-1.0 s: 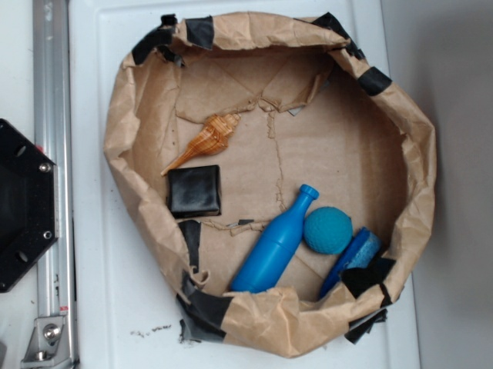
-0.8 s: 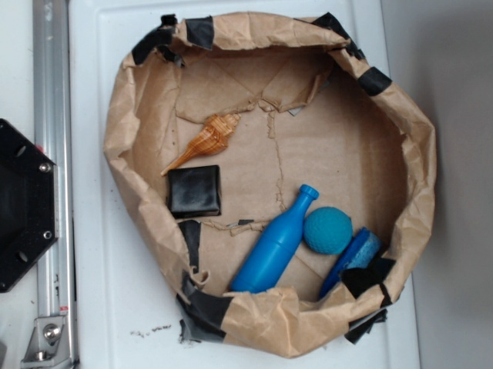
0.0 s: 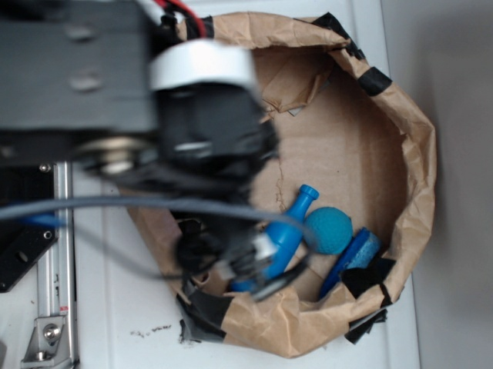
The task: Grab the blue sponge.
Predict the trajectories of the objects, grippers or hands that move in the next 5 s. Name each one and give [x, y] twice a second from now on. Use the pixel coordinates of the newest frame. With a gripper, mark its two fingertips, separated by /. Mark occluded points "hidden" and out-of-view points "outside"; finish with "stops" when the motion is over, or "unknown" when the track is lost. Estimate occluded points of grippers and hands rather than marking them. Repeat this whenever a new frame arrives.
blue plastic bottle: [273, 247] [273, 247] [273, 247] [278, 246] [277, 248] [278, 249] [276, 251] [278, 253] [287, 255] stops
teal ball: [328, 231] hidden hidden hidden hidden hidden hidden hidden [317, 228] hidden hidden
black robot gripper: [225, 250]/[220, 181] [302, 248]/[306, 184] [330, 269]/[339, 208] [328, 266]/[342, 211] [324, 263]/[339, 211] [321, 260]/[332, 205] [310, 261]/[320, 200] [329, 274]/[336, 216] [327, 286]/[333, 227] [330, 283]/[335, 223] [333, 281]/[337, 219]

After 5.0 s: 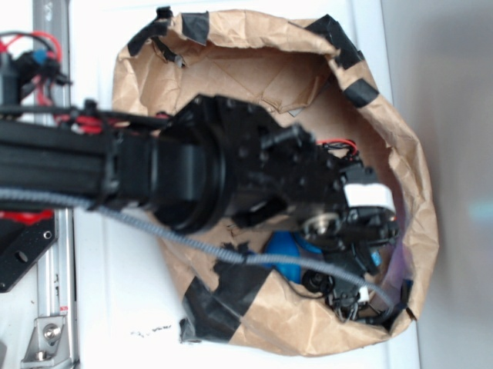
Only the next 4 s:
blue sponge: [345, 269] [341, 266] [331, 251] hidden hidden hidden hidden [314, 209] [283, 104]
blue plastic bottle: [283, 255] [283, 256] [270, 258] [270, 258] [271, 258] [272, 258] [268, 257] [264, 256] [270, 258]
teal ball: hidden hidden [301, 211] hidden hidden hidden hidden hidden [247, 152]
black robot gripper: [333, 281]/[337, 219] [330, 277]/[329, 216] [266, 234]/[266, 181] [287, 246]/[284, 196] [308, 257]/[302, 211] [329, 268]/[320, 226] [324, 260]/[317, 221] [311, 229]/[305, 193] [285, 127]/[281, 91]

